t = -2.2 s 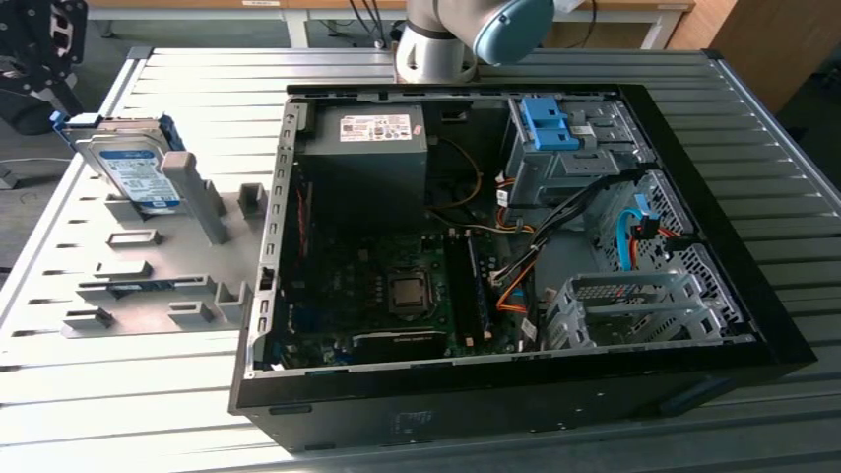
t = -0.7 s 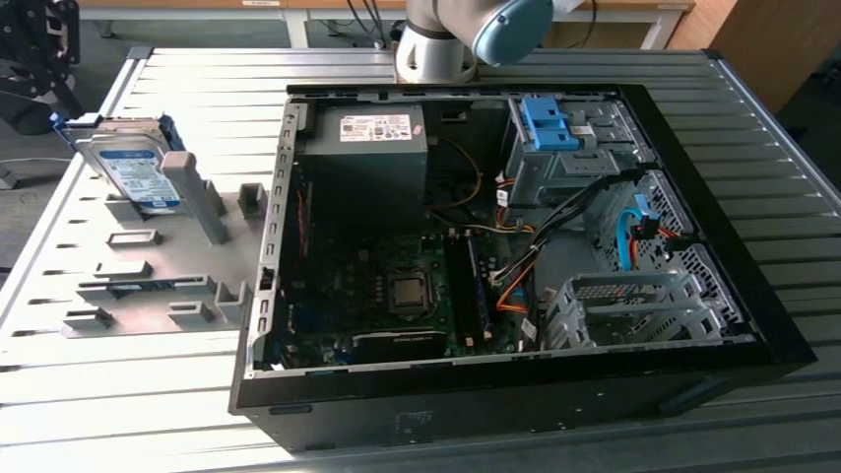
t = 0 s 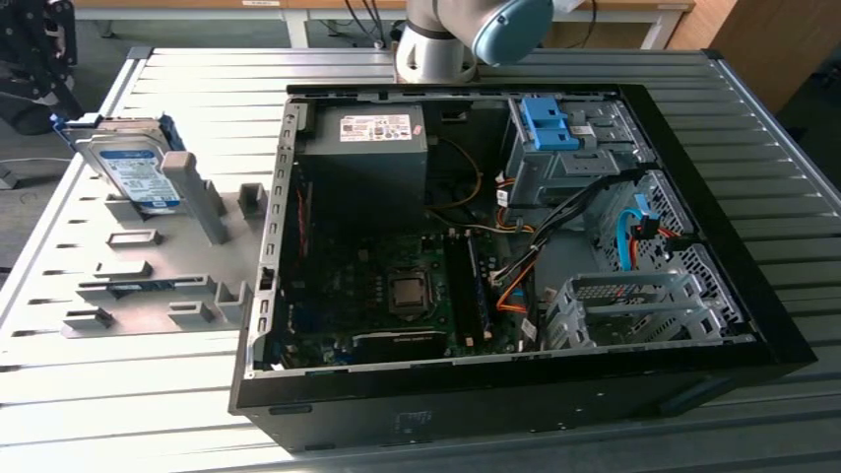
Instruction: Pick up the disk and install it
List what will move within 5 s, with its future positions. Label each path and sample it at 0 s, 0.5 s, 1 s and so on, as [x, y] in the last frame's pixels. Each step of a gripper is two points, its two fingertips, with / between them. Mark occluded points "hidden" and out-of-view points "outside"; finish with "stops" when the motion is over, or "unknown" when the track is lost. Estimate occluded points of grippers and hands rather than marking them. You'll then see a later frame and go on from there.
gripper: [82, 118]/[81, 118] [90, 109]/[79, 121] [94, 105]/[75, 128] [96, 105]/[78, 128] [96, 108]/[79, 131] [96, 111]/[81, 134] [99, 117]/[85, 140] stops

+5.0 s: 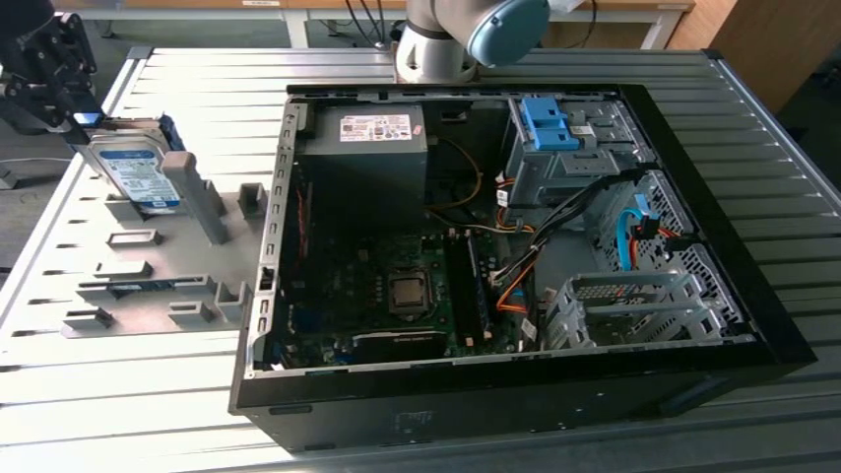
gripper: [102, 122]/[88, 145] [102, 123]/[89, 146] [104, 125]/[90, 148] [106, 130]/[93, 152] [108, 133]/[95, 156] stops

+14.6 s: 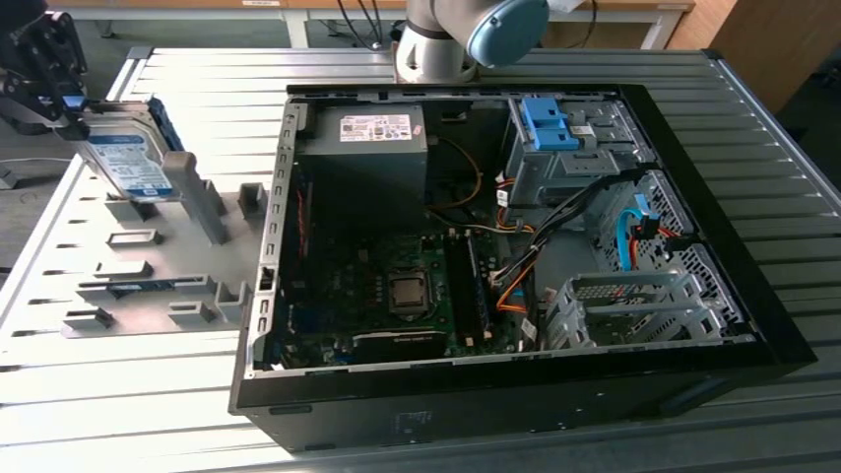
hard disk in blue caddy: [129, 148] [128, 147] [127, 146] [126, 144] [125, 141] [123, 139] [121, 136] [119, 132] [117, 128] stops
gripper: [94, 124]/[85, 140] [93, 123]/[85, 139] [92, 121]/[84, 138] [92, 120]/[83, 137] [91, 119]/[82, 136] [89, 116]/[80, 132] [84, 109]/[75, 125] [81, 104]/[72, 121] [78, 100]/[69, 117] stops

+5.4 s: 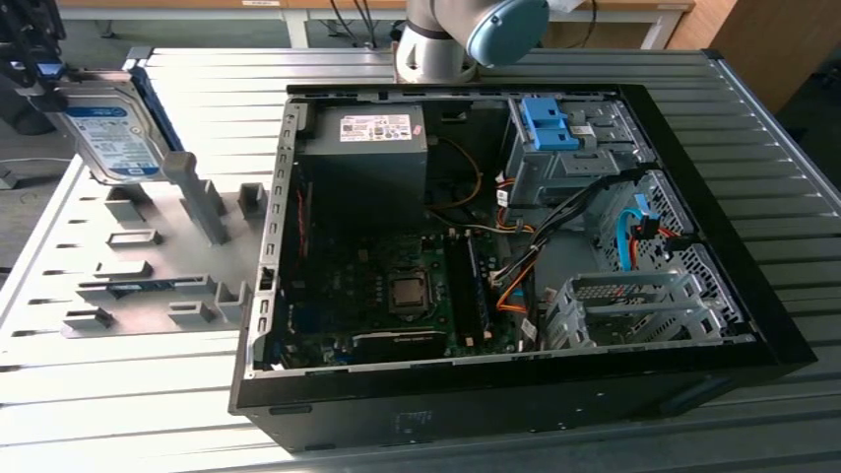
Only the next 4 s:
hard disk in blue caddy: [114, 125] [113, 122] [112, 119] [110, 117] [110, 115] [109, 114] [108, 113] stops
gripper: [75, 96]/[65, 112] [73, 93]/[63, 109] [71, 90]/[61, 106] [69, 87]/[59, 103] [69, 86]/[58, 102] [68, 85]/[57, 101] [66, 83]/[56, 99] stops

